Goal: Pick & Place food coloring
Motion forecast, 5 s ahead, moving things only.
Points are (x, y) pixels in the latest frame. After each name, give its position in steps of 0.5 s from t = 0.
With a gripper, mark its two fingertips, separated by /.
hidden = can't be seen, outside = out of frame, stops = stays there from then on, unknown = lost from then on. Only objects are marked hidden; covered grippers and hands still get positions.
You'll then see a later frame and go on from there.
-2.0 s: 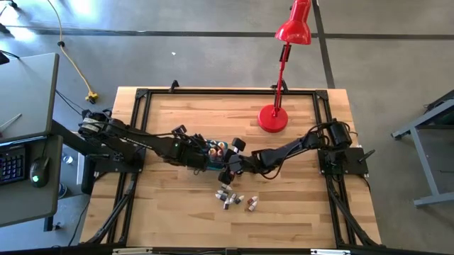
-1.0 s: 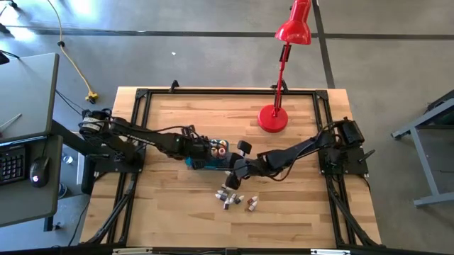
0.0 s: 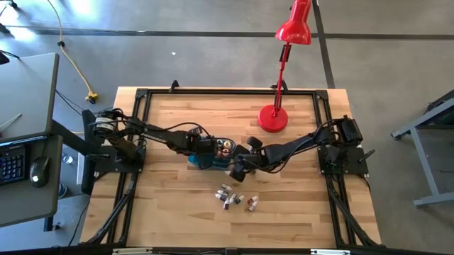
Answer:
robot's left gripper: (208, 147)/(208, 147) (212, 149)/(212, 149) (212, 149)/(212, 149) (207, 149)/(207, 149) (207, 159)/(207, 159) (208, 167)/(208, 167) (213, 176)/(213, 182) (217, 194)/(216, 201) (218, 193)/(217, 199) (213, 186)/(213, 193) (213, 182)/(212, 189)
robot's right gripper: (236, 156)/(236, 156) (236, 153)/(236, 153) (237, 155)/(237, 155) (238, 160)/(238, 160) (245, 176)/(245, 175) (254, 169)/(257, 164) (253, 171)/(256, 166) (251, 172)/(254, 167) (251, 173)/(253, 169) (238, 169)/(239, 166) (225, 160)/(226, 157)

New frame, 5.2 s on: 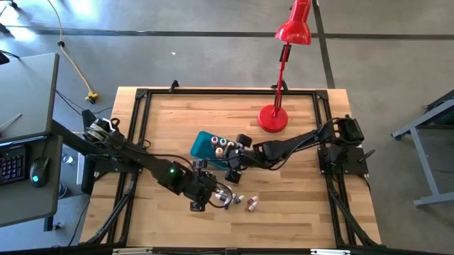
small dark food coloring bottle: (226, 187) (226, 187) (226, 187) hidden hidden hidden hidden hidden (227, 175) stops
small blue food coloring bottle: (221, 197) (221, 197) hidden hidden hidden hidden (208, 190) (204, 191) hidden hidden hidden
robot's left gripper: (212, 182)/(212, 189) (216, 191)/(215, 198) (224, 198)/(223, 205) (225, 191)/(224, 197) (225, 186)/(223, 192) (229, 184)/(227, 190) (229, 186)/(226, 192) (227, 183)/(224, 190) (203, 182)/(206, 187) (201, 183)/(205, 188) (198, 190)/(203, 194)
robot's right gripper: (225, 160)/(226, 156) (226, 165)/(228, 159) (239, 172)/(241, 166) (245, 180)/(246, 174) (250, 178)/(251, 172) (249, 178)/(250, 172) (249, 178)/(251, 172) (249, 178)/(250, 172) (248, 176)/(249, 170) (247, 171)/(249, 165) (246, 168)/(248, 162)

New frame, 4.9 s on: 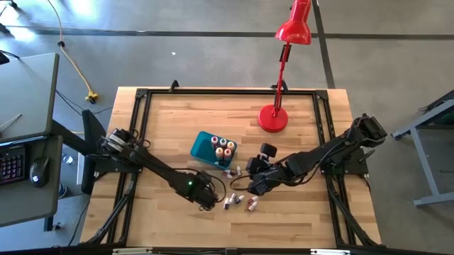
robot's left gripper: (198, 189)/(202, 194) (200, 188)/(204, 193) (202, 186)/(203, 188) (194, 163)/(196, 165) (199, 148)/(201, 151) (198, 148)/(201, 151) (203, 148)/(206, 152) (205, 150)/(207, 153) (203, 152)/(204, 155) (204, 150)/(206, 153) (203, 150)/(206, 157)
robot's right gripper: (246, 168)/(248, 162) (246, 168)/(248, 162) (247, 176)/(248, 171) (247, 185)/(248, 179) (245, 186)/(246, 180) stops

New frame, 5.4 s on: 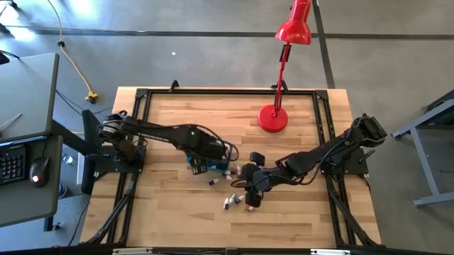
small teal food coloring bottle: (239, 171) hidden hidden hidden hidden (232, 175) (215, 170) hidden hidden hidden hidden
robot's left gripper: (196, 146)/(198, 156) (187, 144)/(190, 155) (178, 168)/(183, 176) (176, 167)/(181, 175) (176, 170)/(181, 179) (182, 178)/(187, 186) (187, 183)/(192, 191) stops
robot's right gripper: (237, 184)/(238, 178) (233, 175)/(236, 169) (238, 172)/(241, 168) (240, 174)/(243, 170) (242, 175)/(244, 172) (242, 183)/(243, 180) (217, 175)/(218, 172) (207, 158)/(208, 155) (206, 161)/(207, 156) (208, 160)/(209, 154) (238, 198)/(237, 192)

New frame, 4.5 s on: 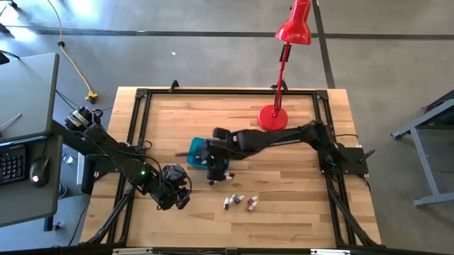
small black food coloring bottle: (214, 181) (214, 181) (214, 181) (214, 181) (214, 181) (214, 181) (214, 181) (214, 181) (214, 182) (209, 178) (197, 172)
robot's left gripper: (188, 184)/(192, 191) (189, 182)/(193, 189) (192, 178)/(197, 186) (195, 171)/(199, 179) (212, 192)/(213, 202) (214, 179)/(217, 188) (211, 177)/(215, 186) (211, 179)/(215, 187) (212, 181)/(215, 185) (210, 182)/(211, 185) (195, 156)/(196, 159)
robot's right gripper: (208, 160)/(209, 154) (238, 198)/(237, 192) (253, 204)/(253, 198) (251, 206)/(252, 199) (252, 200)/(252, 194) (249, 201)/(250, 194) stops

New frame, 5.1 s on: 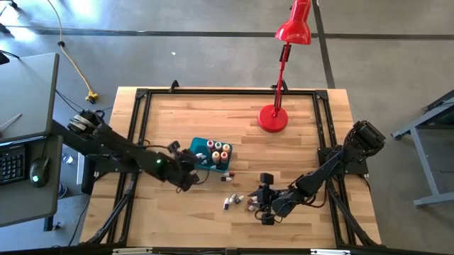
small black food coloring bottle: (196, 171) hidden hidden hidden hidden hidden (201, 149) stops
small blue food coloring bottle: (201, 157) hidden hidden hidden hidden hidden (200, 147) stops
small crimson food coloring bottle: (253, 200) (253, 200) (253, 200) (252, 199) hidden hidden hidden hidden hidden (205, 163) (205, 163)
robot's left gripper: (195, 156)/(197, 158) (198, 152)/(202, 159) (207, 150)/(210, 158) (206, 150)/(210, 158) (206, 150)/(209, 158) (197, 143)/(200, 151) (192, 125)/(196, 133) (189, 125)/(193, 134) (184, 125)/(188, 134) (175, 145)/(179, 153) (172, 164)/(176, 172)
robot's right gripper: (248, 203)/(248, 197) (246, 206)/(245, 199) (251, 210)/(249, 201) (254, 201)/(252, 193) (251, 198)/(249, 192) (233, 190)/(232, 187) (210, 160)/(211, 156) (202, 157)/(202, 152) (208, 167)/(208, 159) (250, 206)/(249, 198) (264, 206)/(262, 200)

